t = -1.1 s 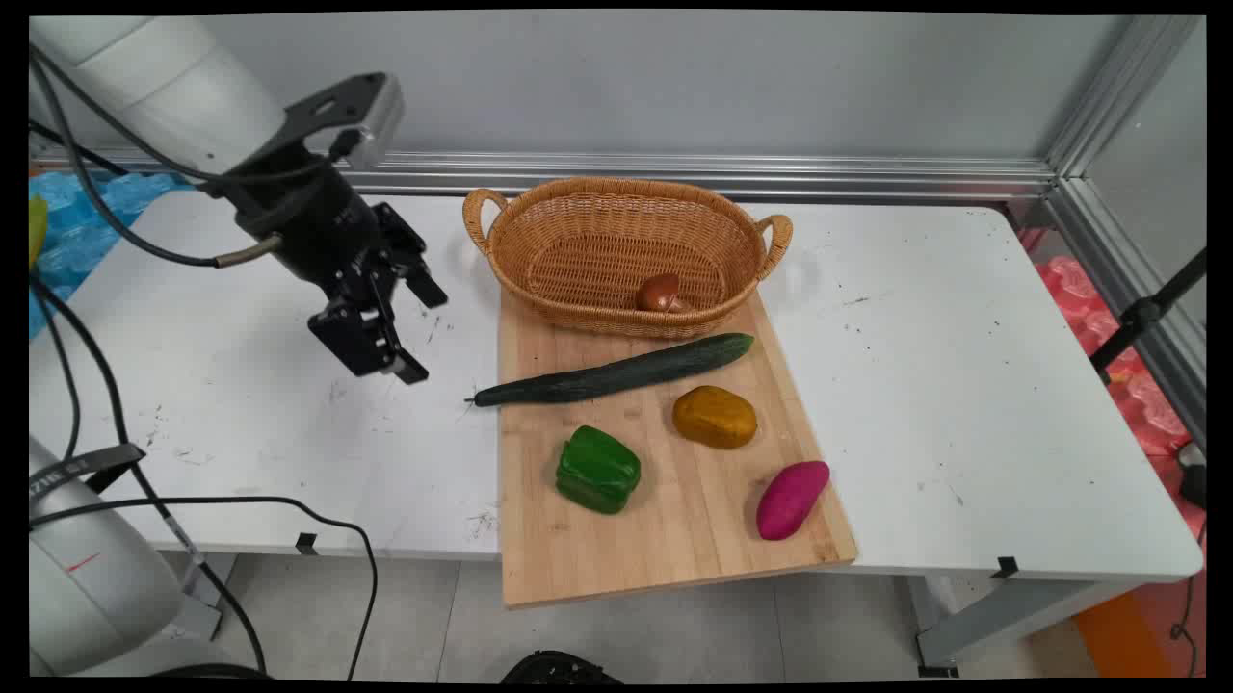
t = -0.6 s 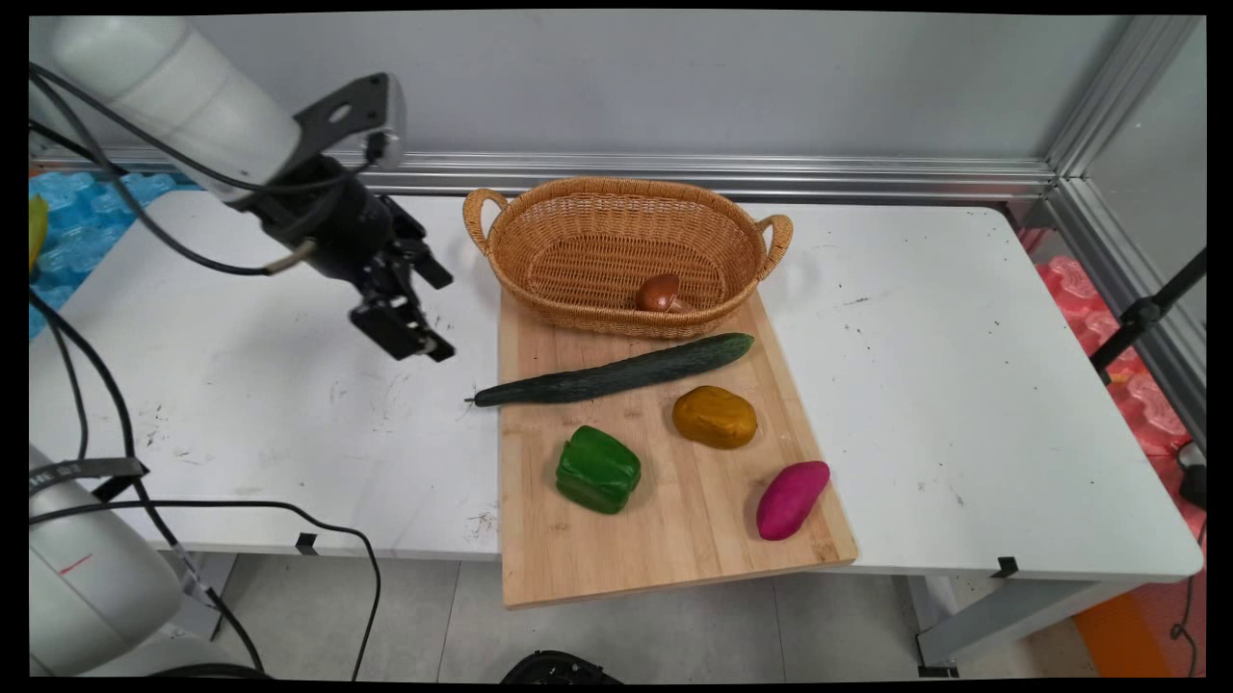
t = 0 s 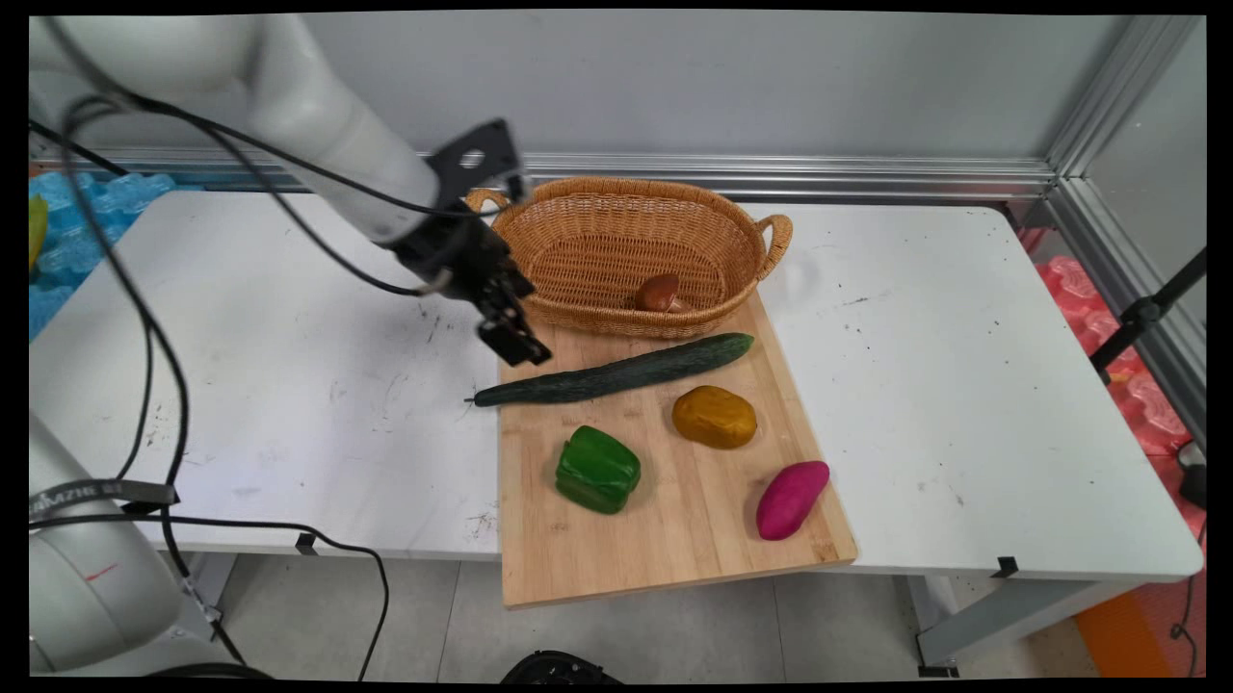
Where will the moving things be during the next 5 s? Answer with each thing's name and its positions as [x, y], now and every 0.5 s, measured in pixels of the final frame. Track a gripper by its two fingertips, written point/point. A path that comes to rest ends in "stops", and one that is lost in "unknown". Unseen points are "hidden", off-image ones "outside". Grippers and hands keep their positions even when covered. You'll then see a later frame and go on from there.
dark green cucumber: [616, 375] [616, 375] [616, 375] [616, 375] [616, 373] [616, 369] [613, 342] [607, 303] [601, 264] [613, 213] [632, 156]
black robot gripper: [541, 358]/[528, 291] [586, 382]/[569, 319] [596, 398]/[579, 336] [597, 408]/[581, 346] [595, 406]/[582, 354] [591, 396]/[582, 361] [582, 367]/[574, 338] [570, 329]/[563, 298] [558, 291]/[552, 259] [576, 239]/[569, 208] [605, 181]/[595, 152]

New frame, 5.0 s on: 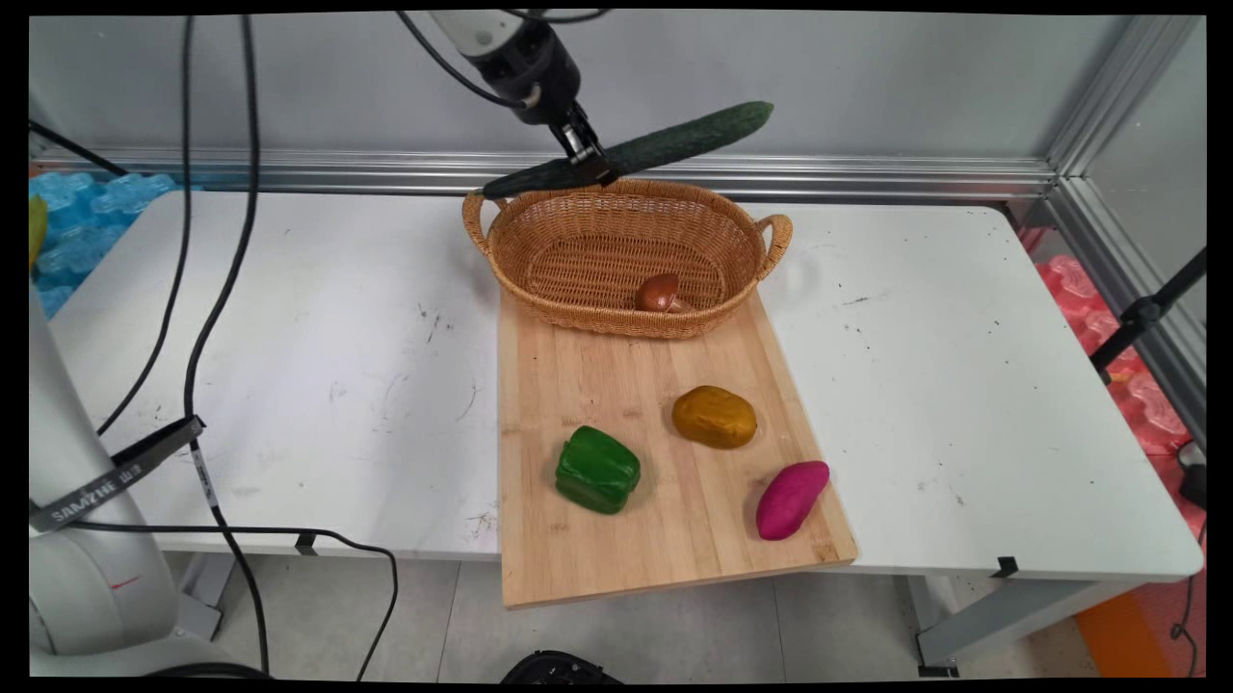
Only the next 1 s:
dark green cucumber: [632, 156] [650, 187] [648, 216]
black robot gripper: [605, 181]/[595, 152] [618, 208]/[612, 181] [615, 235]/[609, 210]

